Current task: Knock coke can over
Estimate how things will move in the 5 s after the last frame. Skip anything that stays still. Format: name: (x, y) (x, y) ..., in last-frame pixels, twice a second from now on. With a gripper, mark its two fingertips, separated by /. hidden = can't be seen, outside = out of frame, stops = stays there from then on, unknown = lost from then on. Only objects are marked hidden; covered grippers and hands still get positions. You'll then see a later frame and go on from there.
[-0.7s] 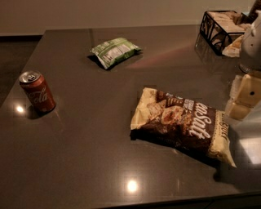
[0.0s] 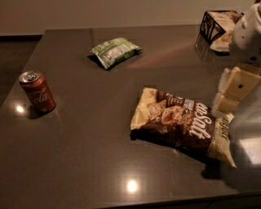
red coke can: (38, 92) (38, 92) (38, 92) (38, 92) (38, 92) (38, 92) (38, 92) (38, 92) (37, 92) (40, 89) (60, 84)
robot gripper: (218, 116)/(220, 93) (174, 105)/(177, 82) (130, 95)/(133, 72) (93, 97)/(97, 73) (64, 102)/(71, 76) (40, 106)/(50, 79) (28, 109)/(39, 80) (22, 109)/(33, 81) (23, 102)/(31, 82) (29, 94)/(35, 80) (51, 90)/(57, 76)

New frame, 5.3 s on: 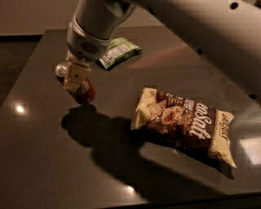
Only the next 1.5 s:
red coke can: (76, 83) (93, 92) (100, 96) (102, 98)
robot gripper: (70, 90)/(74, 76) (91, 103)/(92, 87) (99, 109)/(100, 92) (102, 112)/(102, 94)

